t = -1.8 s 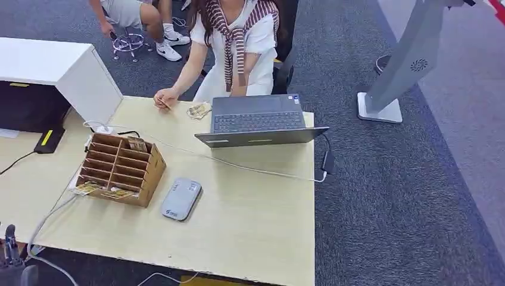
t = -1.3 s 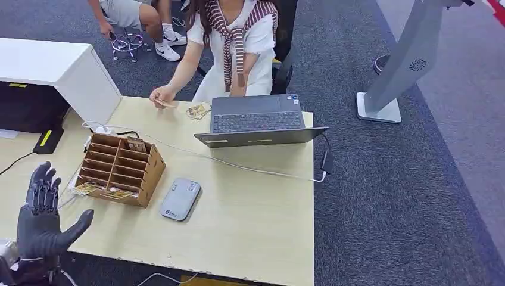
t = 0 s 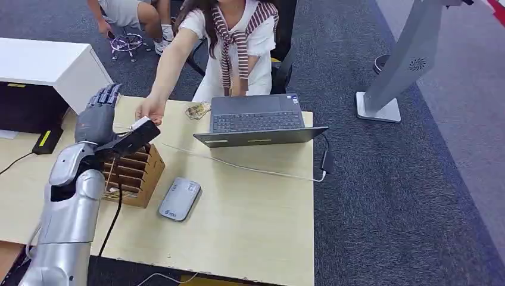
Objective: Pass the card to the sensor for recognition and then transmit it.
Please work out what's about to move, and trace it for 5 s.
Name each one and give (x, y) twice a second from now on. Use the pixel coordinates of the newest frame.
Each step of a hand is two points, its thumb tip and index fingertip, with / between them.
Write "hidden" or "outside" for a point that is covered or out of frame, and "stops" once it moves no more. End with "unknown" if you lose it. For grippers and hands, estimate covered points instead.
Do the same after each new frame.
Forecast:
brown printed card: hidden hidden (125, 92) (130, 85) (155, 109) (166, 143) (171, 174) (168, 190) (170, 163) (166, 117) (139, 82)
robot hand: (124, 134)/(119, 85) (122, 118)/(118, 74) (121, 101)/(116, 63) (124, 90)/(124, 72) (149, 114)/(150, 102) (161, 147)/(163, 136) (166, 178)/(169, 167) (163, 192)/(168, 181) (164, 165)/(169, 155) (160, 121)/(163, 110) (133, 86)/(134, 73)
woman's left hand (as seen in image): (139, 118)/(142, 123) (132, 104)/(132, 109) (125, 91)/(121, 94) (129, 85)/(129, 91) (193, 77)/(195, 82) (206, 88)/(206, 92) (205, 100)/(201, 104) (205, 101)/(201, 105) (192, 91)/(190, 95) (167, 76)/(167, 84) (139, 73)/(140, 88)

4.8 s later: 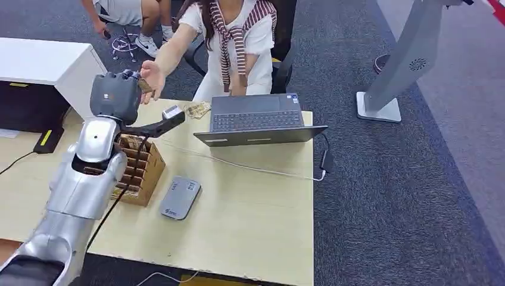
brown printed card: (143, 85) (134, 77) (145, 80) (200, 103) stops
robot hand: (137, 88)/(137, 77) (129, 81)/(130, 67) (139, 93)/(136, 46) (172, 140)/(173, 90) (146, 179)/(148, 130) (119, 217)/(123, 171) (116, 221)/(119, 176) (118, 216)/(121, 171) (119, 211)/(120, 168) (118, 202)/(117, 177) (118, 198)/(117, 180)
woman's left hand (as seen in image): (142, 72)/(144, 91) (135, 75)/(136, 84) (142, 77)/(145, 80) (199, 95)/(198, 99) (209, 49)/(206, 50) (219, 2)/(215, 1) (218, 2)/(212, 1) (219, 6)/(214, 4) (220, 10)/(214, 8) (219, 16)/(213, 12) (212, 50)/(207, 50)
background person's hand: (107, 31)/(104, 36) (114, 28)/(110, 36) (108, 28)/(105, 35) (108, 29)/(105, 36) (113, 30)/(109, 36) (118, 30)/(113, 36) stops

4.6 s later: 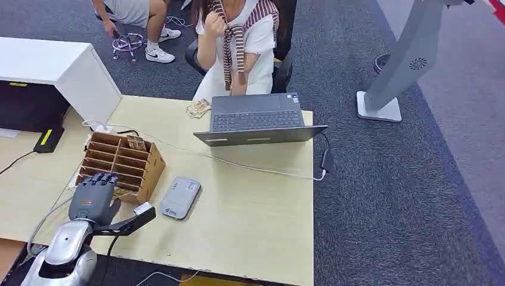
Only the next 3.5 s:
yellowish printed card: hidden hidden hidden hidden (140, 173) (131, 112) (135, 95) (138, 94)
robot hand: (118, 201)/(116, 179) (118, 197)/(117, 181) (117, 193)/(118, 182) (120, 190)/(122, 180) (129, 180)/(132, 172) (128, 116)/(131, 106) (131, 100)/(133, 90) (134, 99)/(137, 89)
woman's left hand (as seen in image): (219, 17)/(213, 13) (211, 59)/(205, 59) (202, 101)/(197, 105) (201, 95)/(198, 99) (196, 73)/(197, 78) (142, 79)/(146, 97) (130, 80)/(136, 99) (129, 80)/(137, 96)

